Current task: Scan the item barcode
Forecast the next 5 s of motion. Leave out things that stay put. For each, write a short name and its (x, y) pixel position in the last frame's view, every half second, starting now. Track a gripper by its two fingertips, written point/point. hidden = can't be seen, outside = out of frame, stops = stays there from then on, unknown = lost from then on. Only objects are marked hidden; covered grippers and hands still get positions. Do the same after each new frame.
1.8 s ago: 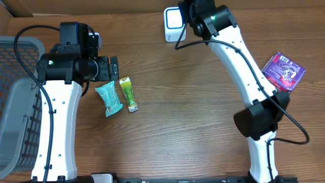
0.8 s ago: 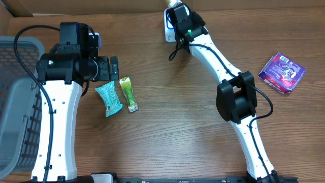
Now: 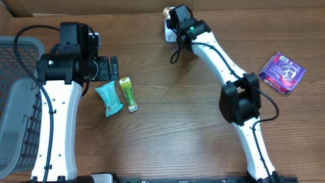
white tube with gold cap: (185, 25) (198, 26) (227, 42) (251, 56) (256, 66) stops
green snack pouch: (129, 94) (129, 94) (129, 94) (129, 94) (129, 94) (129, 94) (129, 94) (129, 94) (132, 94) (153, 94) (165, 91)
robot's right gripper: (193, 35)/(195, 33) (202, 39)/(204, 38) (240, 53)/(242, 54) (246, 66)/(248, 67) (249, 54)/(258, 59) (200, 50)/(212, 53) (142, 88)/(155, 85) (128, 100)/(140, 94) (135, 100)/(140, 98) (159, 98)/(162, 97) (176, 86)/(188, 82)

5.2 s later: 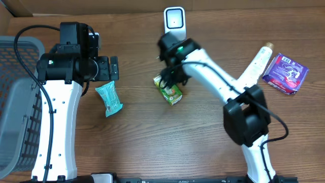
green snack pouch: (168, 89) (168, 89) (168, 89) (168, 89) (158, 97) (158, 97) (158, 97) (157, 97) (154, 96) (152, 97) (159, 94)
robot's right gripper: (167, 86)/(182, 78) (157, 92)/(173, 79) (162, 90)/(174, 82) (163, 89)/(168, 87) (162, 88)/(170, 87) (163, 93)/(174, 93) (157, 105)/(169, 102) (157, 108)/(167, 107) (153, 107)/(163, 105) (157, 105)/(158, 105) (169, 97)/(169, 97)

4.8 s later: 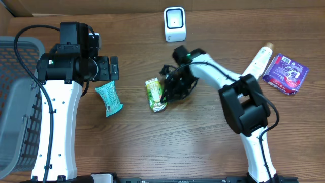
green snack pouch: (156, 95) (164, 93) (166, 94) (166, 96) (166, 99) (168, 77) (168, 55) (183, 31) (187, 17) (182, 14) (181, 15)
robot's right gripper: (163, 102)/(164, 102) (173, 99)/(179, 99) (168, 82)/(181, 80) (159, 90)/(168, 88) (163, 93)/(164, 93) (165, 70)/(166, 71) (165, 47)/(165, 48) (183, 27)/(184, 27) outside (176, 8)/(177, 7) (175, 8)/(175, 7)

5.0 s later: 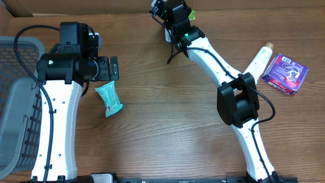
white tube with gold cap: (256, 67) (256, 67) (256, 67) (257, 67) (260, 66) (262, 65) (263, 65) (263, 65) hidden hidden hidden
green snack pouch: (181, 15) hidden (223, 36) (236, 63) (247, 69) stops
purple pack: (285, 74) (285, 74) (285, 74) (285, 74) (289, 73) (293, 74) stops
robot's right gripper: (175, 8)/(175, 7) (173, 29)/(174, 28) (223, 33)/(224, 32) (237, 62)/(238, 63) (249, 63)/(250, 63) (245, 65)/(265, 63) (225, 23)/(247, 24) (182, 43)/(202, 43) (178, 48)/(199, 47) (179, 50)/(201, 49) (179, 50)/(201, 49)

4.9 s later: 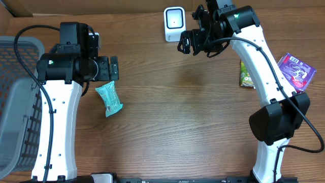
teal packet: (109, 99) (109, 99) (109, 99) (109, 99) (109, 99) (109, 99) (128, 95) (148, 91) (153, 91) stops
robot's left gripper: (86, 72)/(115, 69) (86, 72)/(115, 69) (86, 72)/(115, 69) (92, 72)/(117, 66) (93, 103)/(112, 94) (98, 98)/(114, 91) (114, 94)/(114, 94) (152, 82)/(153, 81) (162, 79)/(171, 77) (85, 36)/(112, 22) (51, 33)/(83, 15)
robot's right gripper: (179, 50)/(201, 49) (182, 46)/(204, 45) (177, 49)/(199, 48) (175, 51)/(197, 49) (197, 42)/(220, 43) (197, 43)/(220, 44) (197, 43)/(220, 44) (198, 42)/(221, 43) (200, 44)/(223, 45) (181, 53)/(202, 52) (151, 84)/(170, 79)

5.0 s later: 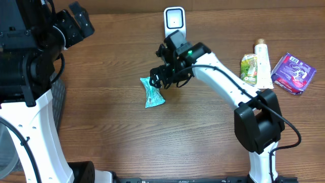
teal packet: (153, 91) (153, 91) (153, 91) (153, 91) (152, 91) (159, 94) (184, 83) stops
robot's left gripper: (51, 33)/(83, 15) (43, 37)/(76, 19) stops
robot's right gripper: (151, 84)/(170, 79) (149, 85)/(163, 82) (150, 87)/(164, 84) (151, 89)/(165, 86) (151, 87)/(158, 87) (163, 89)/(163, 89) (184, 77)/(190, 77) (192, 70)/(192, 70) (185, 79)/(185, 79) (186, 81)/(186, 81) (185, 83)/(185, 83)

